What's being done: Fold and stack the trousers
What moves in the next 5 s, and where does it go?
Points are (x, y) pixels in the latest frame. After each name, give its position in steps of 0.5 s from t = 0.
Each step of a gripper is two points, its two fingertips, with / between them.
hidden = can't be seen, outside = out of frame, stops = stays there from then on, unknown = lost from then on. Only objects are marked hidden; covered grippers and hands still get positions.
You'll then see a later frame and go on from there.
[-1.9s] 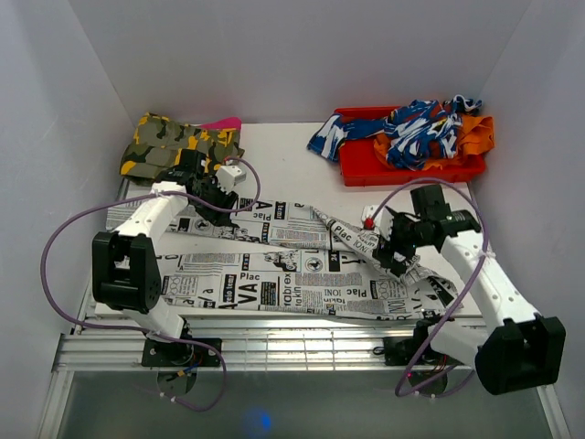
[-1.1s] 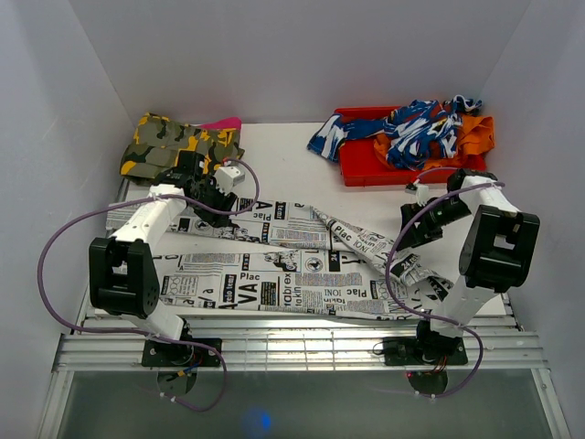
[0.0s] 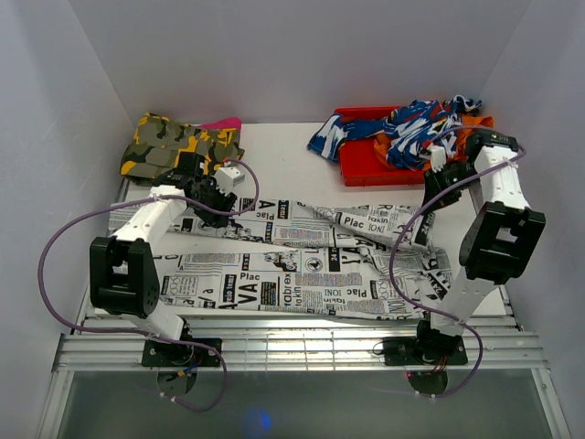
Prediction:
newspaper-print trousers: (297, 259) (299, 255) (299, 255) (303, 255) (307, 254) (308, 257) (308, 263) (308, 270) stops
robot's left gripper: (218, 216)/(228, 225) (215, 215)/(226, 223) (215, 223)/(226, 227) (210, 248)/(220, 255) (194, 267)/(205, 272) (184, 192)/(200, 199) (180, 227)/(193, 232) (164, 211)/(178, 218) (162, 198)/(172, 205) (163, 215)/(170, 222) (163, 214)/(170, 221)
robot's right gripper: (422, 213)/(422, 213) (425, 213)/(439, 201) (417, 224)/(427, 216) (423, 263)/(431, 259) (441, 253)/(455, 245) (410, 213)/(423, 204) (409, 242)/(417, 235) (419, 254)/(424, 246) (433, 210)/(442, 198) (446, 222)/(457, 207) (446, 223)/(447, 222)

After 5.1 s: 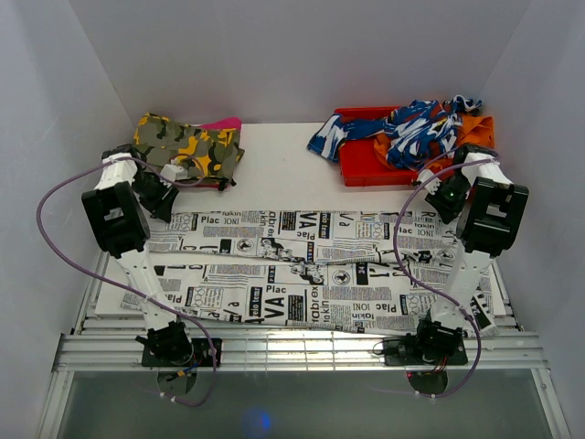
newspaper-print trousers: (308, 270) (308, 270) (308, 270) (327, 258) (324, 275) (320, 283) (318, 258) (311, 238) (322, 254) (322, 261) (322, 261)
robot's left gripper: (163, 214)/(170, 221) (161, 199)/(168, 207) (166, 218)/(166, 219) (157, 207)/(157, 207) (153, 283)/(153, 283) (155, 299)/(155, 299) (151, 233)/(151, 233) (142, 200)/(142, 200) (142, 263)/(142, 263) (108, 243)/(127, 253) (113, 249)/(128, 248)
robot's right gripper: (446, 223)/(448, 221) (446, 223)/(447, 222) (446, 218)/(446, 218) (457, 187)/(457, 187) (460, 281)/(461, 280) (455, 296)/(456, 295) (448, 267)/(449, 266) (456, 226)/(457, 225) (455, 292)/(455, 292) (470, 293)/(478, 266) (465, 257)/(477, 236)

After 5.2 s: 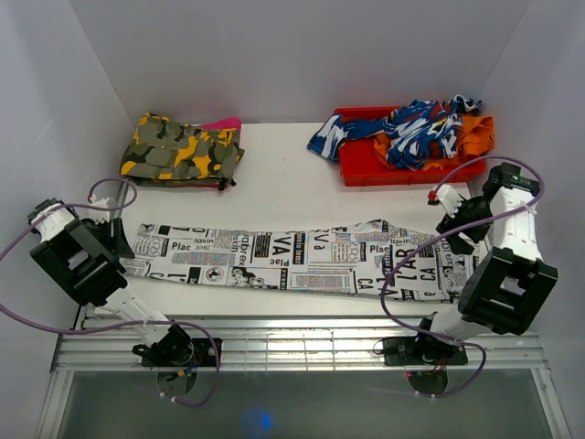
robot's left gripper: (119, 258)/(134, 255) (128, 273)/(143, 268) (122, 235)/(133, 234) (142, 224)/(149, 227) (142, 232)/(152, 235) (145, 228)/(154, 230) (142, 228)/(152, 230) (134, 237)/(145, 239) (137, 248)/(137, 248) (133, 240)/(133, 240) (130, 241)/(130, 241)
robot's right gripper: (454, 252)/(464, 233) (439, 253)/(452, 238) (441, 258)/(453, 244) (415, 231)/(423, 219) (305, 223)/(307, 211) (268, 244)/(268, 235) (262, 241)/(262, 236) stops

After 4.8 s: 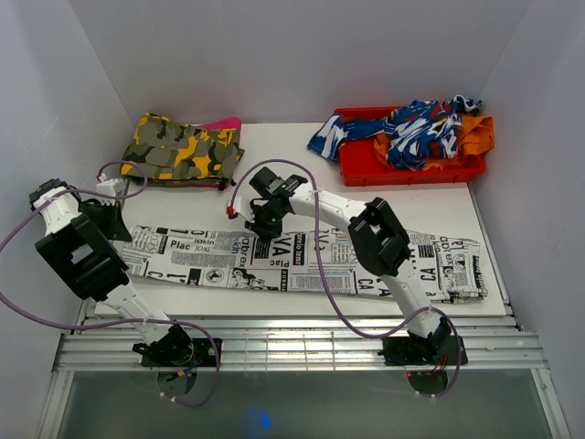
robot's left gripper: (131, 238)/(131, 238) (131, 241)/(131, 241) (132, 246)/(139, 245) (137, 251)/(139, 251) (126, 237)/(126, 237) (122, 251)/(131, 251) (127, 269)/(137, 267) (126, 261)/(126, 261) (121, 250)/(121, 250) (119, 244)/(119, 244) (123, 255)/(132, 254)
robot's right gripper: (263, 241)/(263, 240) (263, 240)/(263, 240) (263, 240)/(263, 240) (262, 241)/(262, 241) (263, 240)/(263, 240) (264, 239)/(264, 239) (265, 242)/(265, 242) (266, 240)/(266, 240) (266, 233)/(266, 233) (266, 224)/(266, 224) (270, 240)/(272, 220)

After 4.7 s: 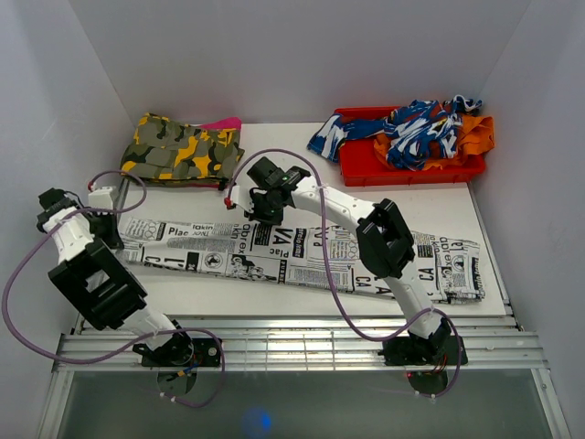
robot's left gripper: (122, 246)/(122, 246) (117, 250)/(128, 248) (124, 212)/(132, 214) (151, 216)/(154, 220) (187, 224)/(188, 228) (190, 232)/(190, 237) (189, 229)/(190, 236) (188, 235)/(188, 235) (185, 222)/(185, 222) (186, 221)/(188, 224) (182, 182)/(198, 200)
robot's right gripper: (266, 225)/(266, 225) (275, 239)/(277, 217) (296, 222)/(300, 209) (300, 247)/(302, 238) (306, 250)/(307, 245) (309, 253)/(310, 248) (309, 253)/(310, 248) (309, 253)/(310, 248) (309, 253)/(310, 248) (309, 254)/(314, 239) (375, 210)/(384, 202)

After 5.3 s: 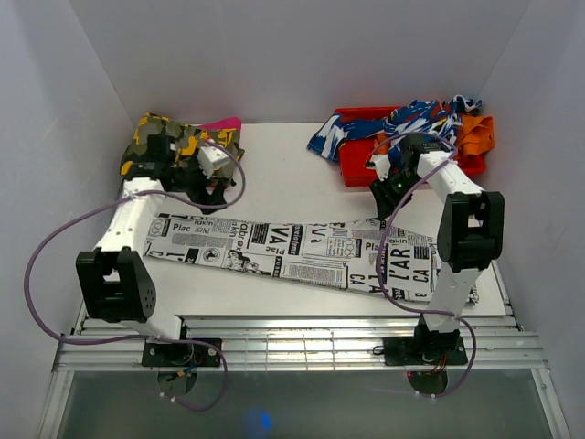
newspaper-print trousers: (316, 255) (316, 255) (315, 254) (316, 255) (316, 255) (316, 256) (317, 255) (317, 254) (307, 251) (290, 247) (300, 247)
robot's left gripper: (214, 184)/(227, 205) (295, 252)/(298, 270) (336, 270)/(336, 270) (333, 252)/(341, 278) (274, 188)/(296, 204) (121, 226)/(143, 221) (120, 246)/(138, 242) (138, 250)/(147, 248) (132, 238)/(132, 238) (155, 210)/(155, 210) (250, 230)/(250, 230)
robot's right gripper: (378, 219)/(386, 213) (380, 224)/(380, 224) (379, 224)/(380, 223) (365, 214)/(382, 203) (423, 163)/(451, 150) (416, 249)/(435, 242) (426, 257)/(445, 250) (427, 251)/(446, 245) (424, 245)/(444, 239) (422, 239)/(445, 232) (424, 249)/(447, 242)

